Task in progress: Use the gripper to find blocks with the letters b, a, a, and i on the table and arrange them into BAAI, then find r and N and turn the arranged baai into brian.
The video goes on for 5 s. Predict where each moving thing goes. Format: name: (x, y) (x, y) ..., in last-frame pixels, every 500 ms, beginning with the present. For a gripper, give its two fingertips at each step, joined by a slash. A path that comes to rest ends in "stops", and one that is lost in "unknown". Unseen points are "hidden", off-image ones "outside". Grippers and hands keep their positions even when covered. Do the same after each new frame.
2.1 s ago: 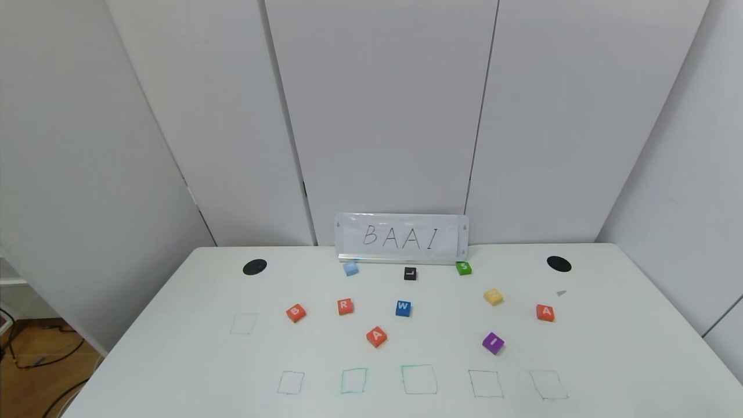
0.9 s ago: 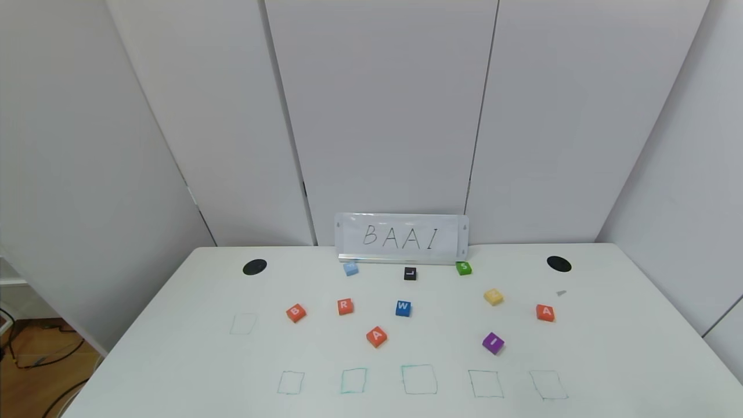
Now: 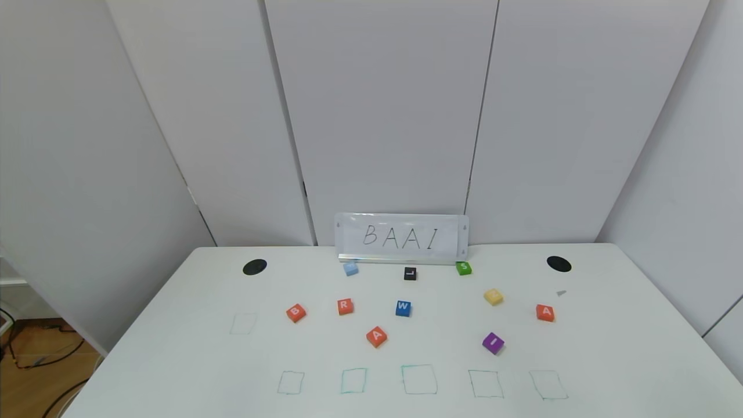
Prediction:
robot's left gripper: outside outside/(43, 336) (31, 235)/(123, 236) (101, 252)/(181, 251) (164, 265)/(237, 249) (221, 283)/(280, 260) (247, 309)/(298, 282) (259, 317)/(304, 289) (266, 323)/(310, 295) (271, 324)/(312, 296) (269, 328)/(309, 299)
robot's right gripper: outside outside (708, 270)/outside (661, 253)/(738, 248) (655, 252)/(731, 247) (653, 254)/(729, 247) (658, 256)/(734, 248) stops

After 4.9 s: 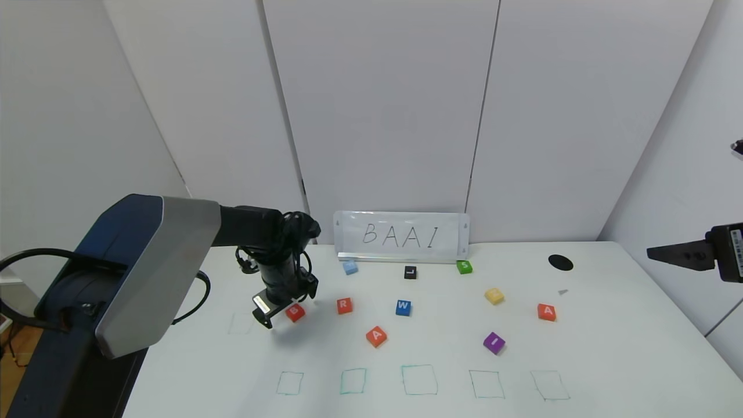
red B block: (296, 312) (296, 312) (295, 312) (295, 313) (291, 328) (287, 343) (283, 355) hidden hidden (288, 380) (288, 382)
robot's left gripper: (269, 327)/(309, 298) (270, 330)/(309, 301) (282, 321)/(302, 306) (288, 317)/(298, 309) (287, 312)/(298, 305) (282, 335)/(296, 331) (274, 362)/(289, 362) (275, 383)/(290, 384) stops

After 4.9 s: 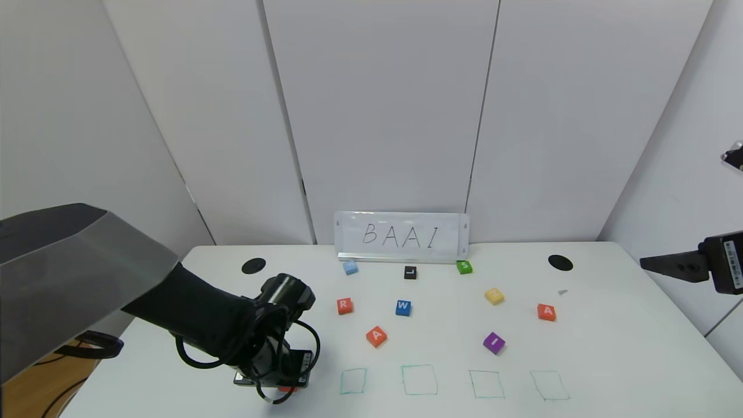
robot's left gripper: (281, 384)/(296, 384) (270, 378)/(307, 379) (272, 356)/(322, 352) (300, 341)/(355, 321) (324, 354)/(374, 321) (344, 352)/(387, 315) (350, 353)/(389, 320) (349, 353)/(388, 321) (348, 355)/(386, 323) (356, 351)/(382, 330) (364, 347)/(374, 339)
robot's right gripper: (653, 268)/(728, 256) (654, 268)/(728, 256) (648, 275)/(722, 260) (646, 278)/(720, 262) (642, 289)/(716, 268) (641, 292)/(715, 269) (638, 296)/(711, 272) stops

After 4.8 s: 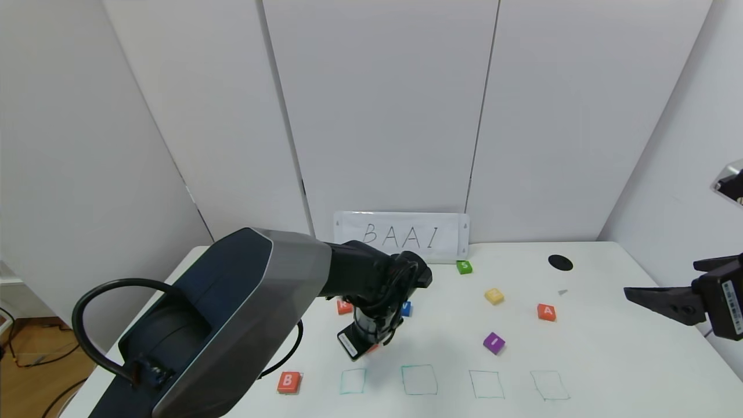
robot's left gripper: (362, 347)/(373, 339) (362, 344)/(373, 336) (349, 343)/(362, 337) (338, 351)/(352, 351) (342, 372)/(356, 372) (343, 383)/(357, 384) (346, 379)/(361, 379) (346, 382)/(360, 383) stops

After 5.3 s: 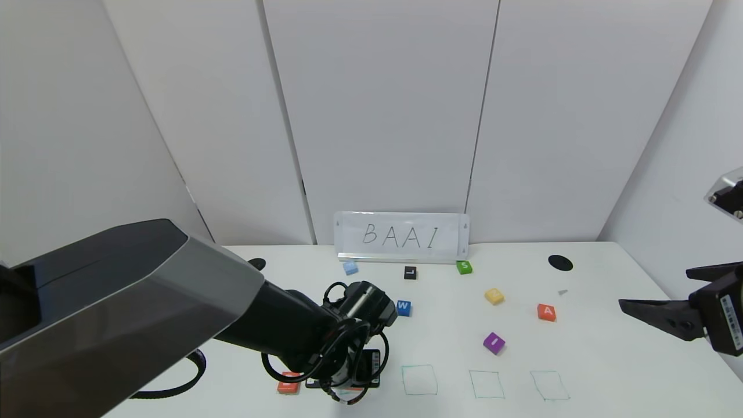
robot's left gripper: (335, 378)/(371, 377) (325, 340)/(375, 339) (278, 297)/(329, 298) (226, 266)/(277, 268) (214, 259)/(267, 261) stops
robot's right gripper: (633, 312)/(702, 282) (628, 313)/(696, 284) (608, 305)/(680, 287) (583, 302)/(653, 303) (553, 312)/(612, 323) (542, 316)/(594, 327) (532, 310)/(582, 319) (527, 312)/(575, 320) (528, 312)/(576, 320) (538, 314)/(566, 318) (545, 314)/(558, 316)

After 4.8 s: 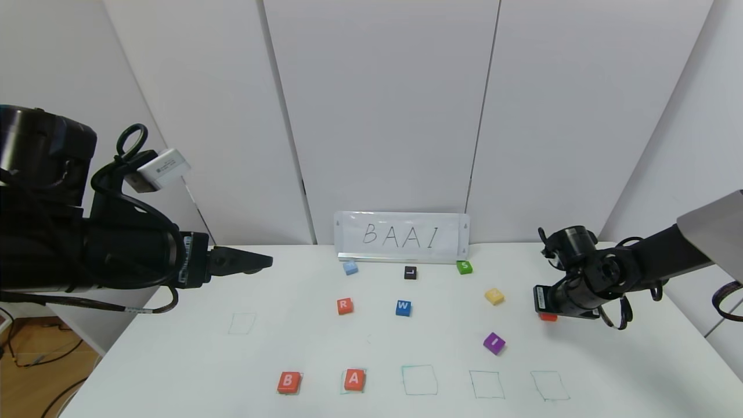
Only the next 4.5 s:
orange A block: (548, 312) (541, 318) (534, 323) (492, 322) hidden hidden hidden hidden hidden hidden
robot's left gripper: (214, 260)/(267, 262) (215, 260)/(268, 263) (218, 264)/(270, 270) (211, 259)/(265, 266) (202, 253)/(257, 260) stops
robot's right gripper: (543, 315)/(557, 317) (547, 314)/(561, 316) (531, 324)/(546, 326) (482, 322)/(499, 324) (438, 334)/(454, 334) (416, 361)/(432, 361) (414, 374)/(429, 373) (410, 380)/(426, 379) (408, 384)/(424, 382) (415, 385)/(430, 384)

